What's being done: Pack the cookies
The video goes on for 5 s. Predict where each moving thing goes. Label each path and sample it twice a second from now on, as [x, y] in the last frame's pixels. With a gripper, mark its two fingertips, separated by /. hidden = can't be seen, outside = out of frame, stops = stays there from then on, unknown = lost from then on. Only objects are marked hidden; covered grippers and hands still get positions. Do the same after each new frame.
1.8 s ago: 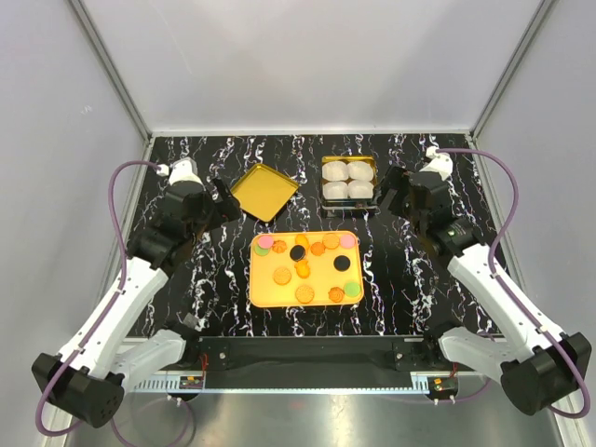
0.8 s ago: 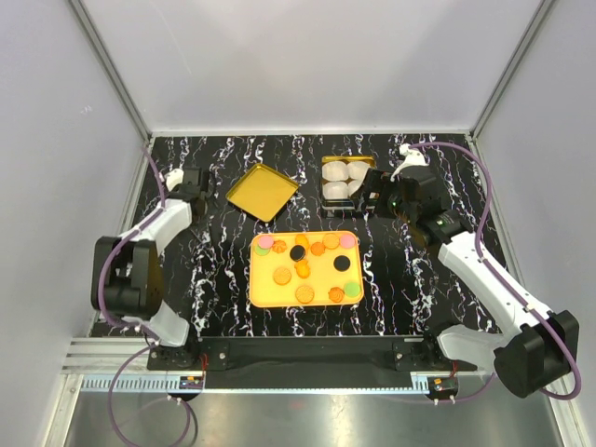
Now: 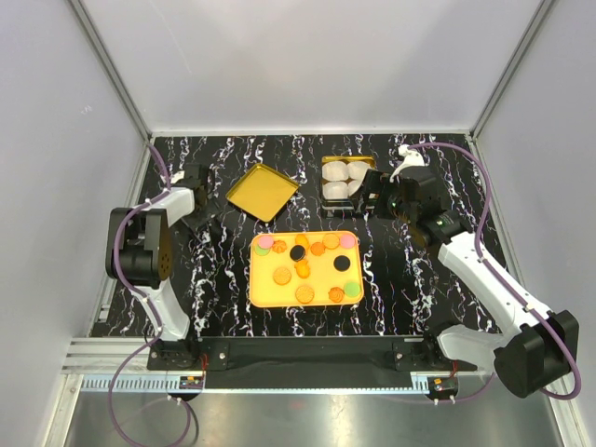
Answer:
metal tongs: [203, 226] [203, 226] [203, 226] [202, 226] [201, 224] [201, 221] [203, 216] [219, 213] [247, 232] [270, 250] [285, 261]
left gripper: [188, 221]/[212, 219] [188, 223]/[214, 218] [189, 224]/[214, 217] [191, 224]/[213, 218] [193, 224]/[209, 219] [194, 221]/[207, 218] [197, 214]/[209, 214] [213, 210]/[223, 216] [241, 229]/[249, 238] [264, 247]/[271, 257] [278, 259]/[286, 268]

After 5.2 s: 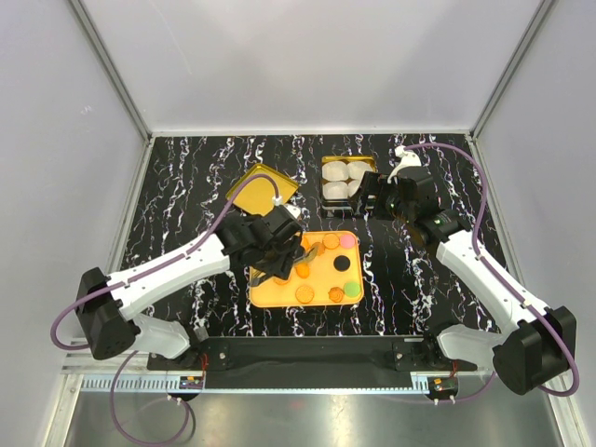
metal tongs: [286, 263] [283, 266] [281, 266] [280, 266] [281, 264] [281, 261] [291, 243] [312, 196] [321, 177] stops
black round cookie: [297, 252] [297, 252] [297, 252] [296, 252] [297, 249] [298, 245] [308, 226] hidden hidden hidden [337, 174]
left gripper: [279, 261]/[287, 270] [278, 264]/[285, 272] [277, 264]/[284, 271] [277, 264]/[283, 270] [277, 261]/[283, 268] [277, 258]/[283, 266] [287, 241]/[294, 248] [308, 194]/[315, 200] [318, 175]/[324, 181] stops
right gripper: [350, 197]/[359, 213] [350, 197]/[359, 213] [350, 197]/[359, 213] [350, 197]/[359, 213] [350, 197]/[359, 213] [350, 197]/[359, 213] [352, 198]/[361, 214] [360, 198]/[368, 214] [367, 198]/[377, 216] stops

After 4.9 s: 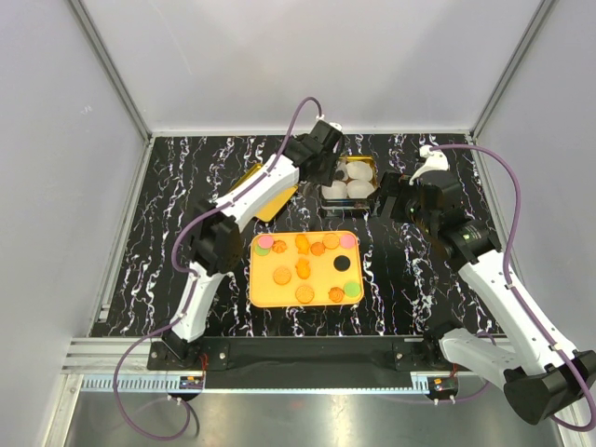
metal tongs: [322, 175] [311, 173] [285, 228] [277, 256] [282, 260] [284, 261] [283, 261] [282, 261] [282, 263] [282, 258] [284, 250]
left gripper: [318, 173]/[326, 180] [306, 171]/[314, 180] [278, 226]/[287, 235] [270, 254]/[278, 263] [276, 257]/[284, 266] [278, 258]/[286, 267] [278, 259]/[286, 266] [277, 260]/[284, 267] [277, 260]/[285, 268] [277, 256]/[285, 264] [279, 248]/[286, 256]

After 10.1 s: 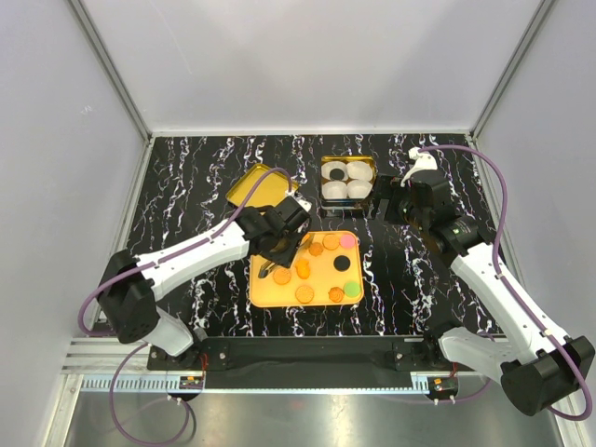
metal tongs: [286, 254] [283, 253] [283, 253] [283, 253] [284, 254] [284, 249] [285, 246] [307, 213] [335, 184] [345, 179] [346, 181]
orange fish-shaped cookie: [303, 240] [302, 240] [302, 240] [302, 240] [301, 240] [300, 235] [302, 231] [324, 194] hidden hidden hidden
left gripper: [281, 251]/[289, 260] [278, 251]/[286, 259] [278, 250]/[286, 259] [278, 250]/[286, 259] [279, 252]/[286, 258] [278, 247]/[284, 255] [279, 244]/[286, 251] [301, 212]/[308, 219] [330, 183]/[336, 190] [340, 179]/[347, 185] [343, 180]/[349, 186]
right gripper: [365, 199]/[373, 217] [365, 199]/[373, 217] [365, 199]/[373, 217] [365, 199]/[373, 217] [365, 199]/[373, 217] [365, 199]/[373, 217] [365, 199]/[373, 217] [367, 200]/[375, 218] [374, 203]/[382, 219] [377, 205]/[387, 221] [378, 206]/[388, 223]

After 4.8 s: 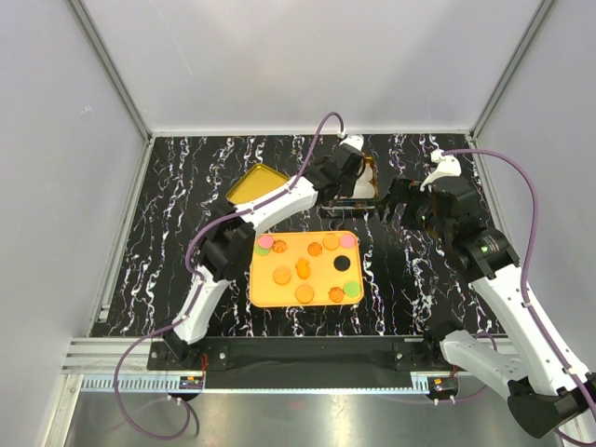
metal tongs: [346, 181] [346, 181] [346, 181] [346, 180] [343, 178] [324, 192] [301, 230] [293, 254] [295, 261] stops
left gripper: [343, 180]/[349, 186] [343, 180]/[349, 186] [342, 180]/[349, 187] [341, 179]/[349, 187] [338, 177]/[347, 186] [319, 190]/[327, 199] [295, 228]/[303, 237] [287, 252]/[295, 262] [288, 259]/[297, 268] stops

